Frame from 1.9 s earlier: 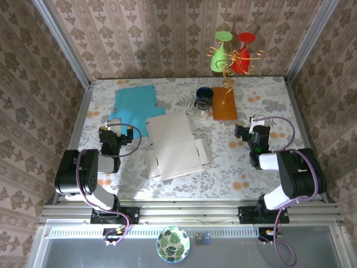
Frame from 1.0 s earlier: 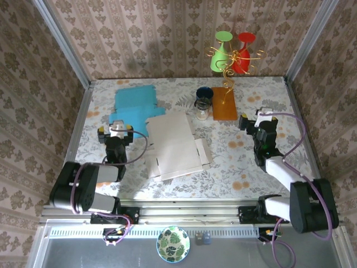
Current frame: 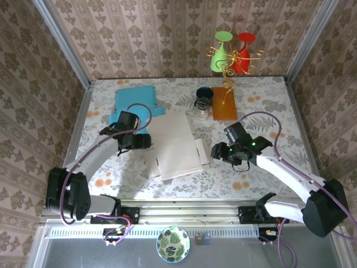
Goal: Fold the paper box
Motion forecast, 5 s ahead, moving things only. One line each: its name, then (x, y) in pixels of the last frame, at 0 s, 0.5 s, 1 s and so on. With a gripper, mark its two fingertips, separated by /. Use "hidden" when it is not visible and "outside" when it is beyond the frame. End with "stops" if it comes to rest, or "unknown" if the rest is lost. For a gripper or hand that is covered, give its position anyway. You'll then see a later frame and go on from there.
white cardboard box blank: (175, 147) (175, 147) (178, 145) (181, 142) (181, 142) (184, 144) (187, 145) (190, 145) (193, 142) (195, 138) (196, 137)
robot's left gripper: (133, 143)/(147, 142) (136, 148)/(150, 149) (139, 147)/(152, 149) (151, 148)/(160, 150) (158, 151)/(165, 152) (165, 153)/(168, 154) (170, 156)/(173, 156) (169, 161)/(173, 161) (175, 159)/(175, 159) (179, 150)/(179, 150) (181, 148)/(181, 148)
robot's right gripper: (214, 155)/(224, 158) (198, 159)/(207, 164) (207, 153)/(214, 159) (213, 148)/(221, 154) (214, 152)/(223, 159) (212, 152)/(220, 159) (213, 152)/(221, 159) (213, 152)/(220, 159) (214, 152)/(222, 159) (217, 146)/(225, 157) (214, 142)/(218, 151)

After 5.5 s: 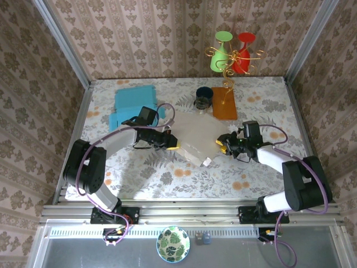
white cardboard box blank: (196, 136) (200, 134) (200, 126) (215, 134) (217, 143) (216, 147) (215, 144) (212, 142) (214, 143) (217, 144) (217, 145)
robot's left gripper: (179, 147)/(180, 147) (179, 146)/(180, 146) (166, 134)/(175, 132) (154, 125)/(162, 122) (157, 125)/(164, 123) (164, 129)/(169, 128) (169, 142)/(173, 142) (168, 141)/(172, 142) (173, 146)/(176, 147) (181, 148)/(183, 151) (186, 152)/(189, 155)
robot's right gripper: (216, 141)/(218, 146) (219, 138)/(219, 138) (221, 121)/(221, 122) (230, 108)/(230, 108) (216, 112)/(216, 112) (207, 119)/(207, 119) (206, 123)/(206, 123) (203, 117)/(203, 117) (204, 121)/(204, 122) (206, 124)/(206, 124) (206, 124)/(206, 124)

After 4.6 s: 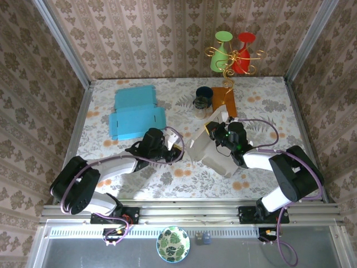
robot's left gripper: (182, 150)/(185, 153) (187, 153)/(190, 155) (191, 149)/(193, 152) (190, 146)/(194, 149) (192, 146)/(195, 148) (192, 145)/(196, 148) (193, 144)/(196, 145) (192, 141)/(196, 143) (191, 139)/(196, 141) (189, 136)/(195, 138) (190, 135)/(194, 136)

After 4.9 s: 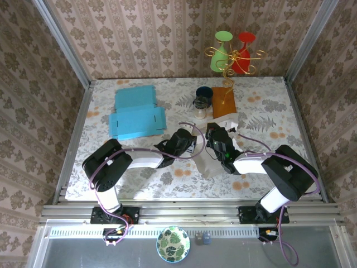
white cardboard box blank: (216, 145) (217, 145) (217, 145) (216, 146) (217, 148) (217, 149) (218, 149) (220, 148) (221, 149) stops
robot's left gripper: (190, 135)/(194, 136) (191, 137)/(194, 138) (192, 136)/(193, 136) (189, 138)/(195, 137) (185, 142)/(197, 148) (179, 143)/(185, 146) (188, 141)/(193, 145) (191, 143)/(195, 145) (193, 141)/(198, 143) (191, 141)/(197, 144) (194, 143)/(198, 145)
robot's right gripper: (208, 124)/(208, 124) (209, 124)/(208, 124) (210, 123)/(210, 123) (209, 124)/(209, 125) (210, 125)/(210, 125) (210, 125)/(210, 125) (211, 125)/(211, 125) (210, 125)/(210, 125) (212, 125)/(211, 125) (213, 127)/(213, 127) (214, 129)/(214, 129)

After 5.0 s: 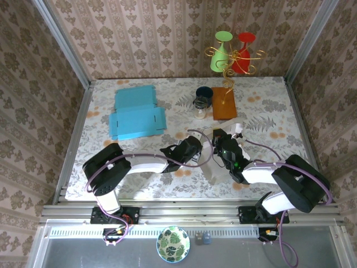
white cardboard box blank: (222, 151) (220, 153) (218, 150) (212, 152) (209, 156) (206, 158) (204, 147) (200, 131) (199, 134) stops
robot's left gripper: (194, 143)/(198, 145) (194, 142)/(195, 142) (192, 139)/(193, 139) (184, 135)/(185, 135) (187, 139)/(188, 139) (187, 140)/(187, 141) (183, 130)/(184, 131) (180, 125)/(180, 125) (181, 127)/(181, 128) stops
robot's right gripper: (214, 129)/(214, 129) (214, 130)/(214, 130) (220, 127)/(220, 137) (233, 128)/(238, 141) (244, 134)/(253, 146) (243, 136)/(248, 141) (243, 130)/(247, 133) (233, 118)/(236, 120) (228, 117)/(231, 118) (220, 119)/(224, 119) (219, 121)/(222, 120)

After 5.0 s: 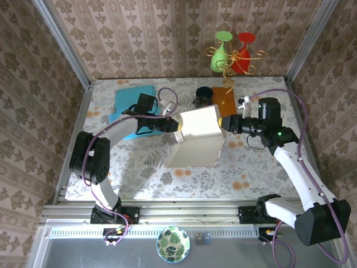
white cardboard box blank: (198, 137) (199, 136) (200, 136) (203, 133) (201, 131) stops
robot's right gripper: (219, 121)/(222, 120) (217, 119)/(222, 119) (218, 118)/(222, 117) (222, 116)/(228, 115) (229, 105)/(234, 105) (221, 111)/(225, 111) (223, 108)/(227, 108) (222, 107)/(226, 109) (217, 109)/(220, 110) (216, 113)/(220, 112) (216, 116)/(221, 115)

